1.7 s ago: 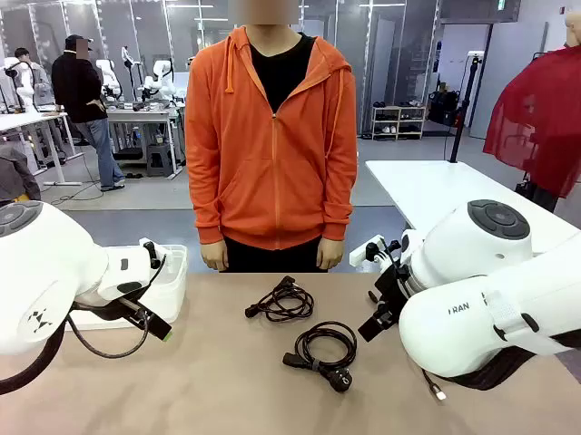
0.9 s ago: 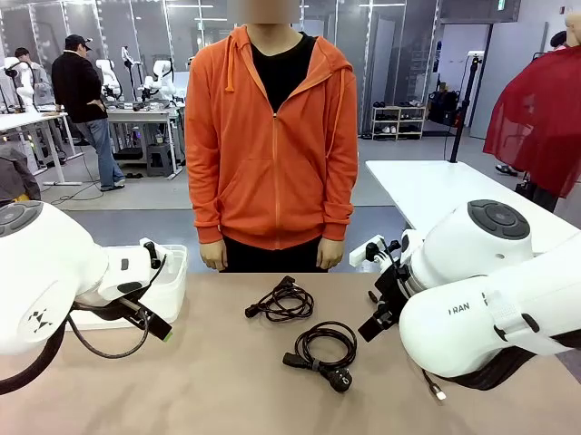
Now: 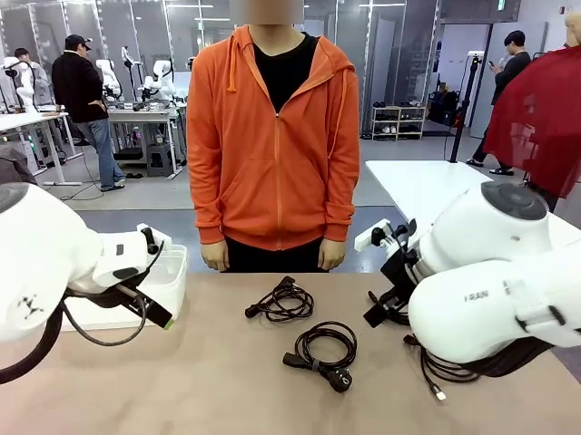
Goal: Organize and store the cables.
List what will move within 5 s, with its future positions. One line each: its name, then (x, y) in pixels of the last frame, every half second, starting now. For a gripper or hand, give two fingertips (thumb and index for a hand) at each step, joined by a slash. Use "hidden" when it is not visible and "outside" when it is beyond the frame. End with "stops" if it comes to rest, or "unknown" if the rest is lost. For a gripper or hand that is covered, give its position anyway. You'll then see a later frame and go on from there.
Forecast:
thin black power cord: (283, 301) (283, 301) (283, 301) (283, 301) (283, 301) (283, 301) (283, 301) (283, 301) (286, 299) (291, 243) (306, 189)
hand on the left: (228, 266)/(222, 270) (228, 267)/(223, 270) (228, 267)/(223, 271) (229, 267)/(223, 271) (228, 267)/(222, 270) (227, 266)/(221, 270) (226, 264)/(221, 268) (225, 259)/(220, 263) (222, 252)/(217, 256) (245, 244)/(240, 250) (285, 225)/(282, 234)
hand on the right: (320, 266)/(325, 269) (320, 266)/(325, 269) (320, 266)/(325, 269) (319, 266)/(325, 269) (318, 267)/(323, 271) (317, 268)/(322, 272) (313, 268)/(318, 272) (295, 269)/(302, 276) (273, 284)/(283, 295) (281, 235)/(292, 233) (298, 183)/(310, 171)
robot's left gripper: (166, 325)/(136, 305) (138, 305)/(110, 282) (55, 274)/(29, 245) outside outside outside outside stops
robot's right gripper: (401, 300)/(369, 323) (438, 251)/(404, 274) (497, 201)/(462, 222) (547, 203)/(510, 222) (575, 214)/(535, 231) outside outside stops

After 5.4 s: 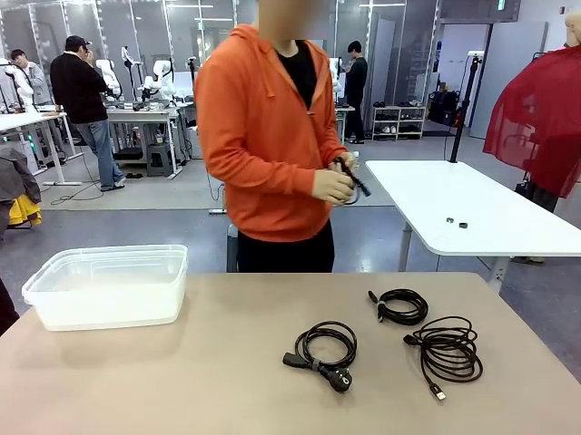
thin black power cord: (348, 182) (393, 184) (400, 175) (405, 169) (403, 170) (392, 165) (385, 161) (389, 158) (394, 155) (396, 154) (386, 165)
hand on the left: (352, 182)/(351, 193) (399, 165)/(400, 175) (414, 182)/(411, 196) (414, 182)/(411, 196) (406, 159)/(408, 169) (399, 145)/(400, 155) (391, 143)/(395, 152) (390, 140)/(396, 149) (396, 134)/(400, 143) (399, 131)/(402, 140) (390, 138)/(397, 150)
hand on the right: (334, 166)/(346, 163) (385, 150)/(405, 160) (395, 148)/(414, 148) (398, 146)/(415, 141) (395, 144)/(409, 142) (379, 137)/(393, 136) (377, 139)/(394, 142) (384, 141)/(401, 144) (385, 137)/(400, 137) (386, 139)/(400, 140) (389, 164)/(401, 177)
robot's left gripper: outside (32, 192)/outside (127, 200)/(107, 165) (205, 222)/(197, 185) (250, 270)/(248, 228) (251, 273)/(249, 231) (252, 274)/(249, 232) (264, 281)/(266, 242) (278, 295)/(283, 260) (287, 305)/(291, 268) (308, 311)/(312, 276)

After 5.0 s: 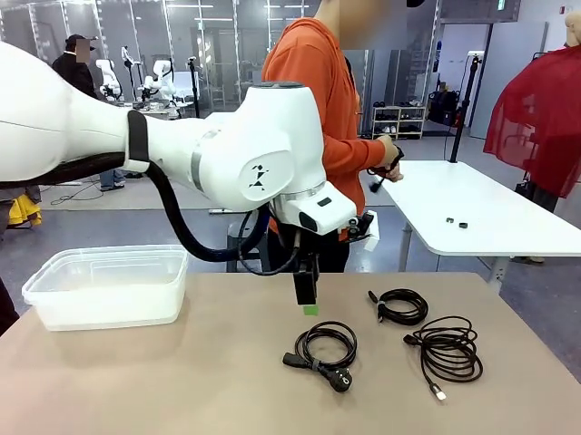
thin black power cord: (386, 165) (389, 164) (391, 159) (393, 154) (391, 150) (384, 150) (382, 157) (384, 160) (383, 164) (381, 167) (379, 169)
hand on the left: (390, 138)/(397, 150) (402, 149)/(408, 160) (409, 147)/(411, 158) (415, 146)/(415, 156) (408, 146)/(408, 157) (391, 148)/(395, 160) (397, 155)/(398, 165) (408, 164)/(406, 173) (407, 169)/(412, 181) (405, 164)/(406, 175) (402, 157)/(398, 165)
hand on the right: (389, 164)/(401, 177) (392, 151)/(403, 158) (389, 147)/(401, 149) (385, 142)/(398, 141) (383, 136)/(398, 133) (382, 136)/(400, 135) (384, 146)/(406, 148) (388, 150)/(413, 154) (388, 154)/(411, 159) (388, 152)/(407, 159) (388, 148)/(402, 158)
robot's left gripper: (308, 311)/(312, 276) (322, 311)/(324, 278) (322, 319)/(323, 286) (316, 331)/(318, 299) (314, 347)/(317, 314) (316, 356)/(318, 324) (313, 366)/(316, 334) (315, 371)/(318, 340) (314, 375)/(318, 345) (315, 370)/(316, 359) (315, 366)/(315, 365)

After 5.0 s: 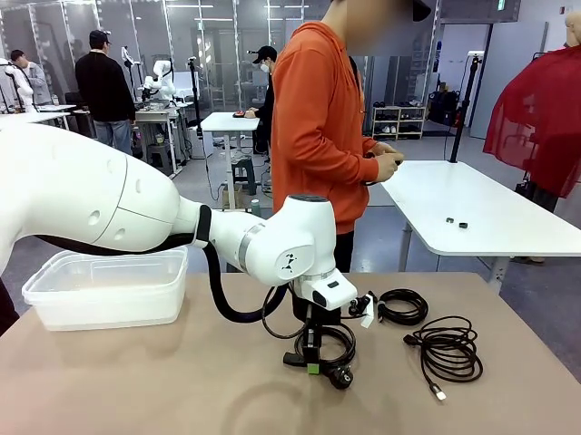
thin black power cord: (379, 169) (381, 171) (389, 173) hidden (413, 171) (406, 177) (393, 186) (388, 187) (394, 185) (400, 184) (405, 181)
thick black power cord with grey strap: (324, 353) (321, 350) (321, 350) (322, 346) (324, 300) (297, 260) (222, 236) (155, 237) (129, 237) (102, 236) (84, 239)
small black cable tie: (463, 225) (463, 225) (463, 225) (463, 225) hidden hidden hidden hidden hidden hidden (409, 169)
hand on the left: (402, 157)/(398, 165) (416, 170)/(409, 178) (451, 207)/(455, 210) (459, 226)/(466, 223) (430, 182)/(431, 187) (412, 165)/(411, 172) (403, 165)/(402, 171) (399, 164)/(400, 171) (401, 165)/(403, 173) (403, 166)/(407, 175) (405, 166)/(409, 175)
hand on the right: (388, 148)/(402, 158) (387, 157)/(401, 165) (393, 161)/(407, 169) outside (409, 156)/(418, 162) (404, 157)/(413, 165) (395, 159)/(403, 166) (392, 159)/(401, 166) (397, 159)/(406, 167) (401, 160)/(411, 168) (405, 160)/(415, 166)
robot's left gripper: (315, 366)/(315, 365) (315, 368)/(316, 361) (316, 368)/(316, 361) (317, 364)/(318, 357) (322, 311)/(323, 305) (306, 279)/(308, 273) (220, 249)/(222, 243) (128, 266)/(131, 258) (122, 272)/(125, 264) (103, 265)/(106, 258) (73, 247)/(76, 242)

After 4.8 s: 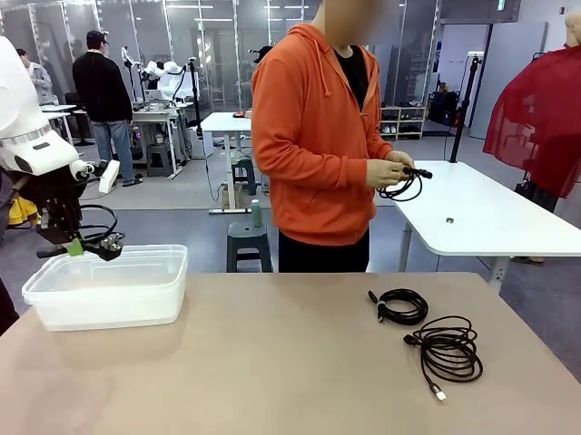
thin black power cord: (403, 183) (407, 179) (409, 181) (410, 187) (401, 188) (393, 188) (390, 184) stops
thick black power cord with grey strap: (86, 236) (82, 244) (82, 254) (87, 267) (93, 289) (101, 304) stops
robot's left gripper: (77, 253)/(80, 247) (69, 248)/(72, 243) (72, 267)/(75, 262) (78, 280)/(80, 275) (76, 291)/(83, 280) (72, 290)/(82, 275) (69, 289)/(82, 271) stops

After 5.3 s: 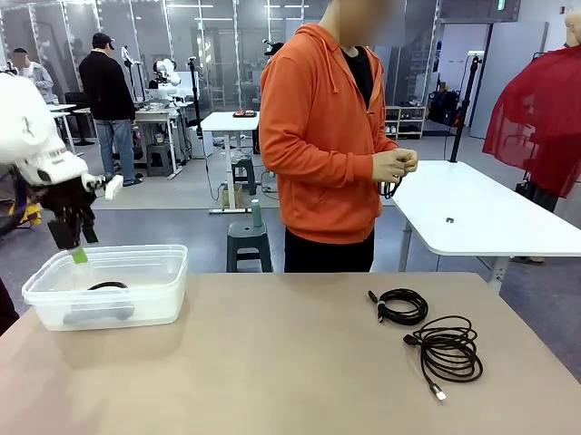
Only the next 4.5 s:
thin black power cord: (390, 179) (390, 176) (392, 170) (397, 166) (394, 169) (391, 172) (389, 175) (391, 176) (395, 176) (398, 178)
hand on the left: (410, 155)/(407, 166) (410, 153)/(407, 162) (409, 148)/(406, 158) (409, 147)/(406, 157) (408, 150)/(406, 160) (407, 154)/(406, 164) (406, 158)/(407, 167) (411, 162)/(413, 171) (416, 164)/(419, 173) (408, 172)/(412, 180)
hand on the right: (411, 158)/(413, 167) (409, 151)/(413, 161) (405, 142)/(412, 150) (403, 139)/(411, 144) (406, 147)/(412, 154) (408, 155)/(413, 163) (410, 161)/(414, 171) (413, 162)/(416, 172) (418, 163)/(422, 174) (412, 168)/(419, 181)
robot's left gripper: (80, 261)/(93, 241) (53, 226)/(63, 205) (1, 230)/(6, 203) outside outside stops

